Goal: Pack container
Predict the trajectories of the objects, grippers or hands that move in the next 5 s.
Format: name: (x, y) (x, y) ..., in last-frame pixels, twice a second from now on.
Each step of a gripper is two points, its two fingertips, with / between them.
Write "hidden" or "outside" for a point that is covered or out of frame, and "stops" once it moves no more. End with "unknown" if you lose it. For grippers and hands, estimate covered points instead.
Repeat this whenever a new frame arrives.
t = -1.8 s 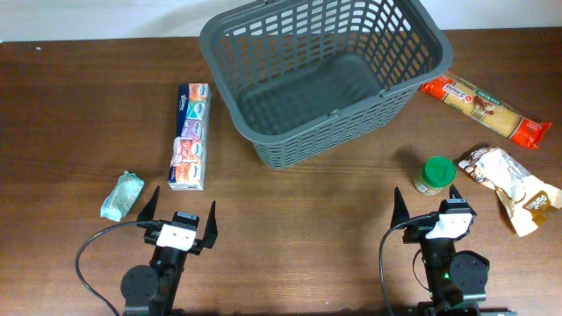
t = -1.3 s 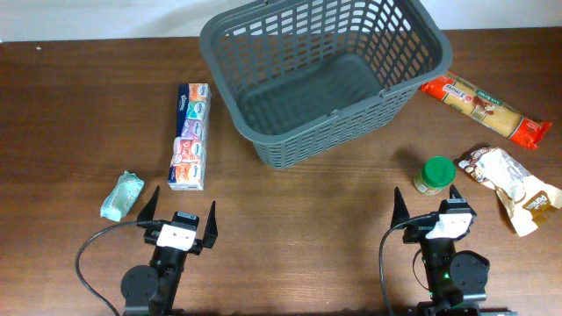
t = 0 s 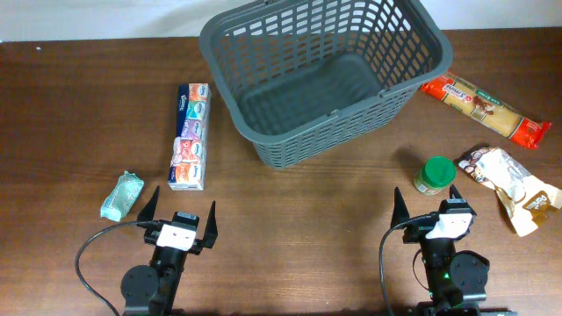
robot's left gripper: (163, 190)/(211, 203) (163, 190)/(211, 203) (163, 190)/(211, 203) (203, 194)/(243, 222) (226, 208)/(257, 244) (217, 178)/(252, 224) (261, 162)/(276, 213) (306, 203)/(326, 242) (255, 171)/(307, 194) (289, 191)/(336, 211) (288, 188)/(336, 207)
robot's right gripper: (402, 189)/(448, 187) (402, 189)/(448, 187) (402, 189)/(448, 187) (402, 189)/(448, 187) (392, 192)/(434, 187) (403, 176)/(449, 171) (394, 141)/(439, 135) (420, 125)/(473, 123) (418, 83)/(472, 87) (424, 63)/(476, 64) (418, 56)/(469, 53)

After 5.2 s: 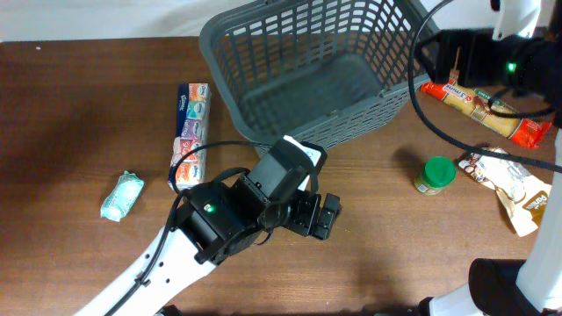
robot's left gripper: (293, 191)/(340, 210) (302, 200)/(351, 218) (298, 198)/(348, 211) (292, 192)/(342, 205) (295, 188)/(344, 201) (307, 184)/(344, 193) (325, 178)/(325, 178) (310, 157)/(310, 157) (315, 151)/(315, 151) (321, 151)/(321, 151) (306, 141)/(306, 141)
robot's right gripper: (419, 46)/(471, 42) (403, 15)/(449, 10) (372, 38)/(409, 25) (371, 54)/(406, 40) (370, 48)/(406, 34) (368, 51)/(396, 41) (392, 46)/(393, 46) (415, 47)/(415, 47) (422, 52)/(422, 52) (425, 57)/(425, 57) (426, 61)/(426, 61)

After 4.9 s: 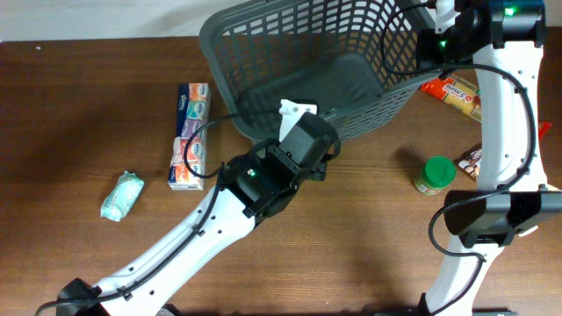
grey plastic basket: (324, 74) (325, 71) (325, 68) (326, 66) stops
robot's left gripper: (307, 142)/(307, 142) (300, 133)/(300, 133) (284, 125)/(284, 125) (271, 119)/(271, 119) (261, 115)/(261, 115) (246, 113)/(265, 113) (237, 113)/(275, 113) (235, 111)/(283, 113) (176, 118)/(237, 113) (122, 137)/(184, 122) (77, 147)/(132, 121)
robot's right gripper: (426, 61)/(426, 61) (422, 65)/(422, 65) (406, 72)/(406, 72) (404, 81)/(404, 81) (404, 84)/(404, 84) (399, 83)/(409, 82) (369, 77)/(413, 74) (348, 70)/(386, 65) (413, 21)/(463, 16) (545, 40)/outside (494, 114)/(543, 139)

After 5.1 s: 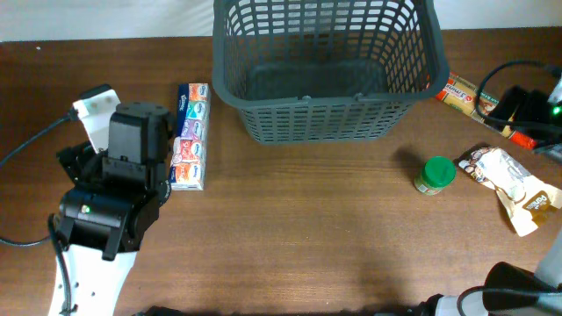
robot's right gripper: (486, 124)/(534, 149) (463, 148)/(506, 172) (446, 164)/(486, 183) (426, 154)/(468, 164) (424, 162)/(465, 171) (421, 170)/(462, 179) (421, 167)/(461, 177) (419, 169)/(460, 179) (414, 180)/(453, 190) stops

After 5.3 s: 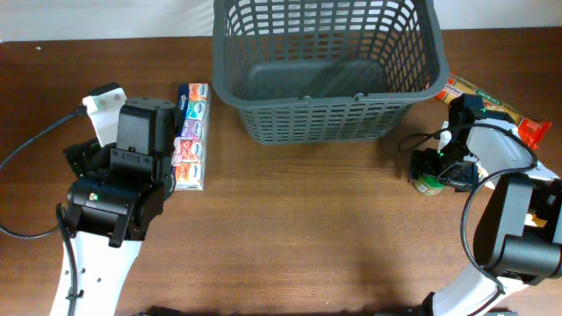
small jar with green lid: (435, 176) (435, 177) (440, 171) (471, 135) (527, 77) hidden hidden (351, 38) (356, 59) (361, 82) (362, 88)
robot's right gripper: (414, 181)/(453, 190) (423, 180)/(445, 185) (423, 183)/(445, 188) (470, 132)/(494, 140) (551, 89)/outside outside outside (341, 38)/(363, 40) (350, 57)/(373, 58) (350, 85)/(372, 85) (351, 88)/(373, 89)

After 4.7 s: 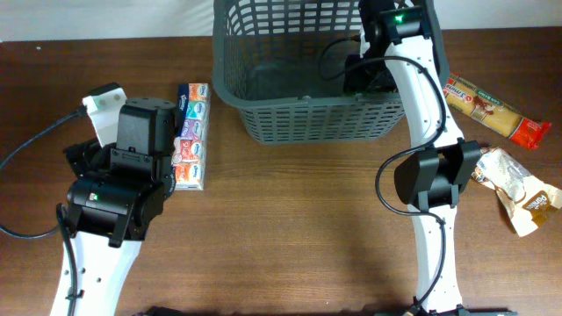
robot's right gripper: (350, 87)/(372, 87) (350, 93)/(372, 93) (349, 94)/(374, 95) (345, 94)/(378, 94) (343, 72)/(381, 71) (439, 14)/(493, 24) outside outside (551, 167)/(554, 206) (547, 153)/(539, 190) (537, 150)/(528, 186)

